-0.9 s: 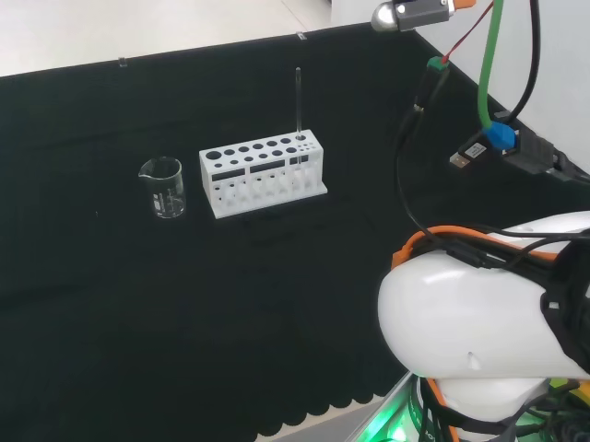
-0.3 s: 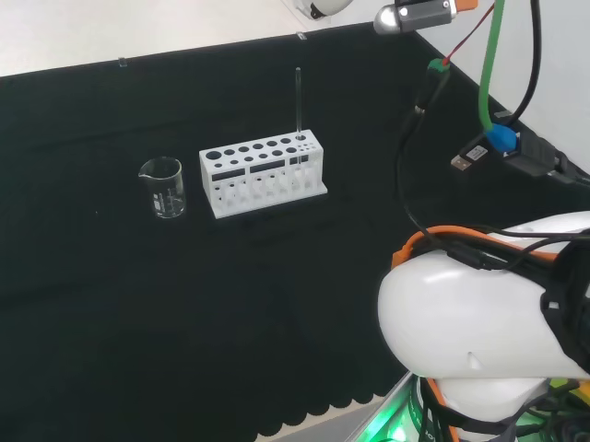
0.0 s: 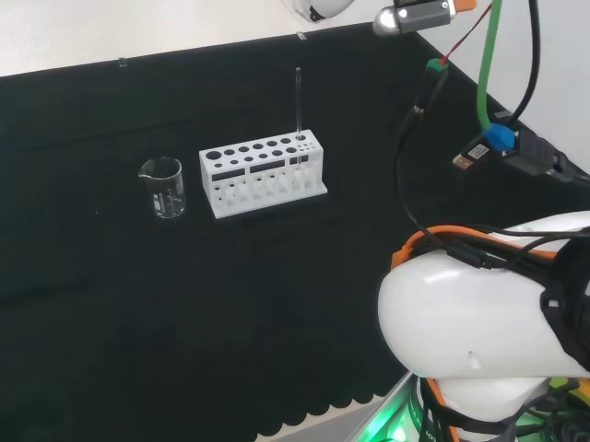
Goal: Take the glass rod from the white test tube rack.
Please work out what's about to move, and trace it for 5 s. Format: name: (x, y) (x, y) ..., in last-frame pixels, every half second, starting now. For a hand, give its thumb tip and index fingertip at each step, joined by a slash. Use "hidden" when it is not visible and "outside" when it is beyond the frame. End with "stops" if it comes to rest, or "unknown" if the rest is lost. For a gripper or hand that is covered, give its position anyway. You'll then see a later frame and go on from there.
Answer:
five-fingered robot hand: (301, 11)/(300, 0) (297, 13)/(299, 0) (293, 25)/(299, 0) (293, 29)/(301, 0) (295, 31)/(305, 0) (301, 30)/(309, 0) (303, 35)/(310, 8) (295, 52)/(302, 33) (289, 68)/(295, 53) (288, 78)/(294, 64) (289, 85)/(292, 71)

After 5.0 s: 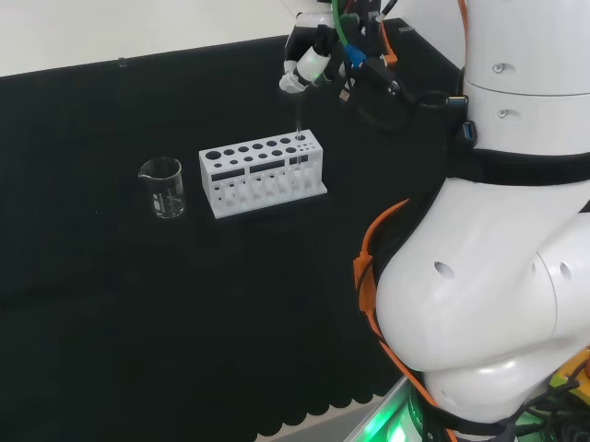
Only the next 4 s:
clear glass rod: (299, 123) (300, 123) (301, 123) (303, 123) (305, 119) (305, 104) (302, 92) (299, 84) (301, 75)
five-fingered robot hand: (289, 85)/(292, 71) (292, 87)/(292, 76) (295, 86)/(294, 76) (302, 84)/(299, 74) (307, 79)/(303, 70) (307, 65)/(302, 56) (304, 53)/(297, 42) (299, 46)/(292, 34) (301, 37)/(293, 24)

